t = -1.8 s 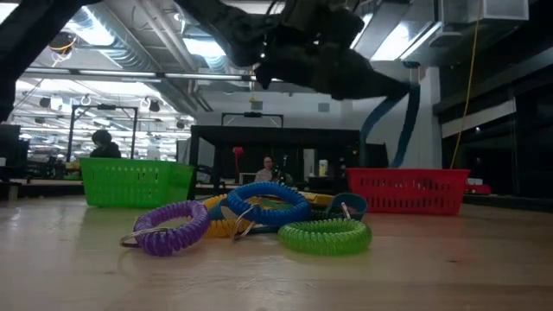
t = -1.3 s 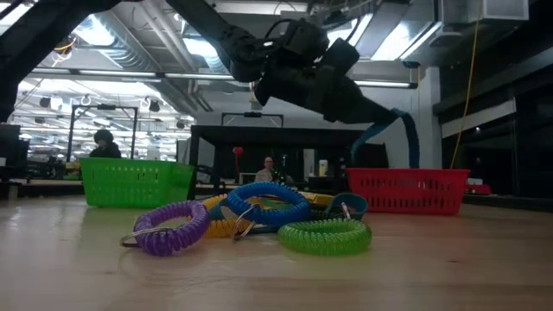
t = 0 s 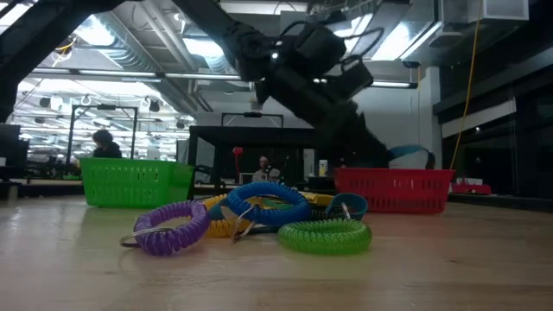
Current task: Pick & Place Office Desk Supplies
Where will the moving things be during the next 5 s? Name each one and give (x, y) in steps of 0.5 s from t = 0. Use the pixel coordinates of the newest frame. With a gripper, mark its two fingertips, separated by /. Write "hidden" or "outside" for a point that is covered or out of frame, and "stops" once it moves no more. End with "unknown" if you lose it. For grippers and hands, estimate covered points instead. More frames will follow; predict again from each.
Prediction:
robot's left gripper: (387, 158)/(387, 158) (393, 147)/(394, 148) (384, 150)/(389, 157) (401, 63)/(407, 64) outside (242, 8)/outside (201, 75)/(170, 70) (139, 72)/(105, 56) (138, 70)/(104, 55) (140, 80)/(108, 66) (140, 80)/(108, 66)
robot's right gripper: outside outside outside outside outside outside/(380, 2) (364, 47)/(361, 57) (358, 80)/(356, 89) (360, 198)/(359, 199) (342, 193)/(344, 195) (348, 186)/(350, 190)

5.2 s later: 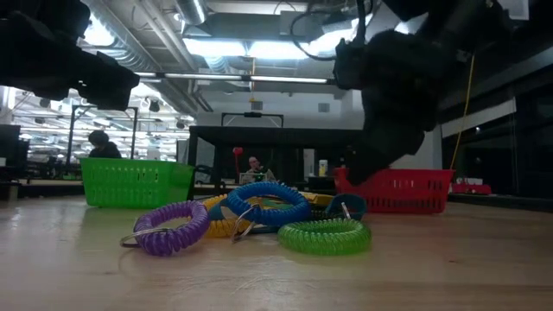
blue fabric strap: (298, 212) (298, 212) (303, 214) (327, 193) (379, 132) (362, 85) (358, 75) (386, 89) (373, 88) (387, 115) (393, 146)
black coil keychain: (318, 217) (318, 217) (322, 217) (343, 209) (406, 181) (448, 209) (455, 217) stops
purple coil keychain: (169, 228) (169, 228) (172, 228) (181, 229) (189, 232) stops
blue coil keychain: (268, 205) (268, 205) (270, 206) (277, 207) (279, 214) stops
yellow coil keychain: (228, 216) (228, 216) (232, 217) (244, 217) (261, 221) stops
robot's right gripper: (346, 180)/(348, 183) (352, 200)/(355, 202) (352, 219)/(352, 219) (337, 188)/(337, 188) (356, 86)/(356, 86) (362, 47)/(362, 47) (366, 45)/(366, 45) (370, 58)/(370, 58) (388, 65)/(388, 65) (385, 98)/(385, 98) (370, 120)/(370, 120)

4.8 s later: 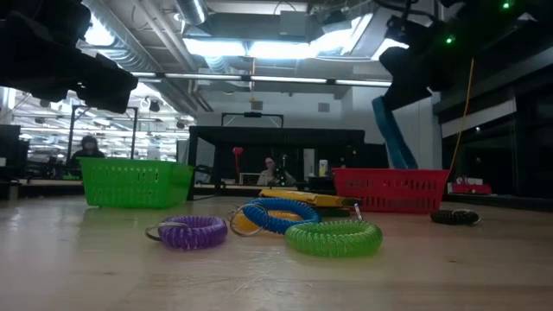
blue fabric strap: (395, 141) (390, 153) (386, 166) hidden hidden hidden hidden hidden hidden hidden hidden
robot's left gripper: (138, 82)/(105, 68) (138, 83)/(105, 68) (138, 83)/(105, 68) (138, 83)/(105, 68) (137, 86)/(105, 71) (137, 84)/(105, 69) (139, 54)/(103, 34) (149, 52)/(111, 31) (149, 79)/(111, 64) stops
robot's right gripper: (375, 115)/(375, 115) (369, 138)/(369, 138) (378, 162)/(378, 162) (371, 184)/(371, 184) (360, 179)/(370, 182) (349, 145)/(359, 149) (323, 78)/(326, 89) (337, 111)/(335, 131) (464, 204)/(461, 211) (450, 208)/(449, 210) (446, 211)/(446, 212)

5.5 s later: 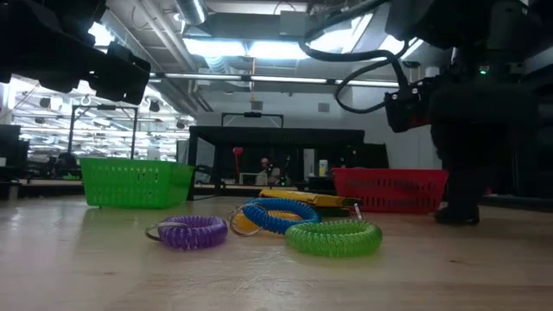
black coil keychain: (456, 217) (457, 209) (423, 112) hidden hidden hidden hidden hidden hidden hidden hidden
green coil keychain: (334, 238) (334, 238) (334, 238) (334, 238) (334, 238) (334, 238) (334, 238) (334, 238) (336, 238) (344, 236) (344, 204)
robot's right gripper: (450, 225)/(451, 224) (445, 223)/(445, 223) (428, 104)/(427, 107) outside outside outside (380, 3)/(376, 52) (316, 168)/(318, 187) (330, 236)/(333, 243) (339, 247)/(340, 248) (321, 189)/(322, 190)

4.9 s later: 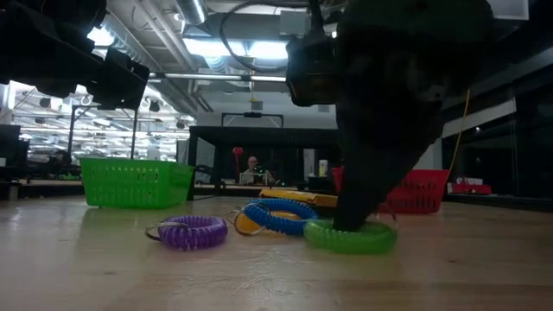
green coil keychain: (351, 235) (408, 88) hidden hidden hidden hidden hidden hidden hidden hidden hidden
robot's left gripper: (146, 86)/(107, 72) (145, 87)/(107, 73) (145, 87)/(107, 73) (143, 86)/(103, 72) (143, 85)/(103, 71) (143, 85)/(103, 71) (143, 85)/(103, 70) (143, 85)/(103, 70) (146, 96)/(109, 85) (145, 104)/(110, 88) (137, 106)/(92, 92)
robot's right gripper: (337, 226)/(337, 226) (365, 63)/(365, 65) outside outside outside outside outside outside outside (251, 49)/(260, 74) (236, 88)/(248, 111)

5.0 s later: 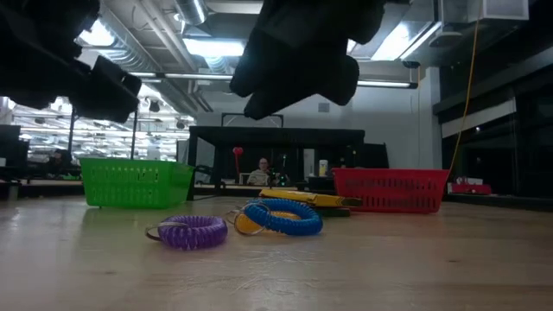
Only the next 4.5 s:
purple coil keychain: (191, 232) (191, 232) (191, 232) (191, 232) (191, 232) (191, 232) (191, 232) (191, 232) (259, 149) (343, 45)
robot's left gripper: (137, 106)/(92, 92) (170, 125)/(113, 130) (171, 129)/(117, 135) (173, 131)/(123, 137) (173, 186)/(127, 202) (183, 213)/(140, 234) (190, 202)/(138, 225) (193, 251)/(148, 272) (198, 257)/(196, 258) (337, 101)/(336, 102)
robot's right gripper: (236, 88)/(248, 111) (233, 76)/(244, 101) (222, 75)/(233, 91) outside outside outside outside outside outside outside

